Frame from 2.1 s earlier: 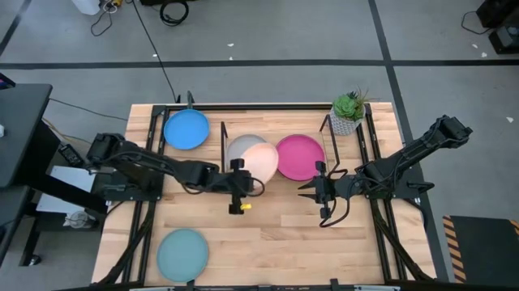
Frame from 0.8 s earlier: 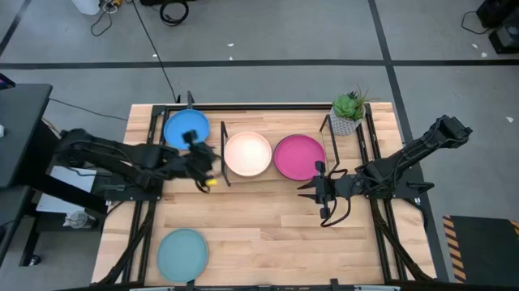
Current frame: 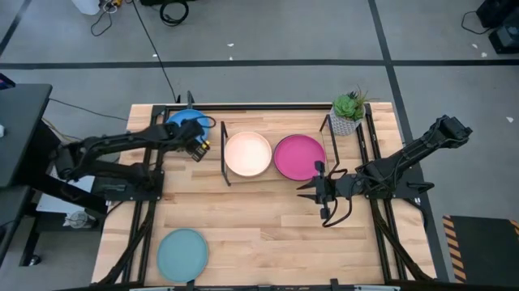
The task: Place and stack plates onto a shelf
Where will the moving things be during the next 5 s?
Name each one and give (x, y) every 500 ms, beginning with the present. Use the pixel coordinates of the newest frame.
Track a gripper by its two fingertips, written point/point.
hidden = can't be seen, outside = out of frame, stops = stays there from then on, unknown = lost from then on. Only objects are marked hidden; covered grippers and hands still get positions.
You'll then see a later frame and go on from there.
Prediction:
blue plate: (187, 129) (186, 129) (187, 125) (211, 102) (272, 131) (299, 157) stops
robot's left gripper: (190, 139)/(195, 143) (194, 143)/(198, 148) (195, 143)/(195, 143) (222, 119)/(222, 119) (265, 155)/(265, 155) (282, 180)/(282, 180) (287, 166)/(284, 175) (286, 177)/(283, 185) (235, 232)/(233, 241) (216, 249)/(220, 257) (204, 258)/(212, 262)
robot's right gripper: (298, 195)/(298, 190) (298, 195)/(298, 190) (298, 195)/(298, 190) (298, 195)/(297, 190) (307, 194)/(306, 188) (312, 197)/(311, 191) (313, 198)/(313, 193) (313, 199)/(313, 193) (314, 196)/(313, 191) (309, 186)/(309, 181) (301, 182)/(300, 177)

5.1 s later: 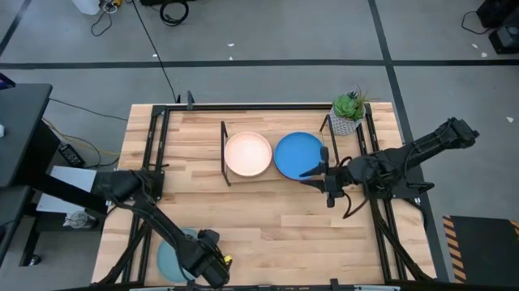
teal plate: (182, 255) (207, 247) (239, 229) (249, 186) (252, 152) stops
robot's left gripper: (203, 258)/(211, 262) (204, 261)/(204, 261) (244, 257)/(244, 257) (260, 189)/(260, 189) (250, 174)/(250, 174) (248, 171)/(248, 177) (256, 170)/(256, 177) (237, 180)/(236, 186) (217, 177)/(216, 184) (203, 184)/(201, 190) (197, 194)/(195, 200)
robot's right gripper: (300, 182)/(300, 177) (300, 185)/(299, 180) (300, 184)/(299, 179) (300, 184)/(299, 179) (304, 189)/(303, 184) (306, 192)/(305, 186) (314, 189)/(313, 184) (322, 178)/(322, 174) (333, 184)/(332, 181) (337, 184)/(336, 181) (336, 190)/(335, 188)

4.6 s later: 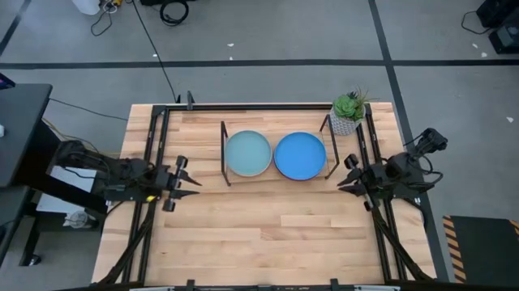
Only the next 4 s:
robot's left gripper: (202, 186)/(200, 192) (197, 194)/(195, 200) (197, 201)/(194, 207) stops

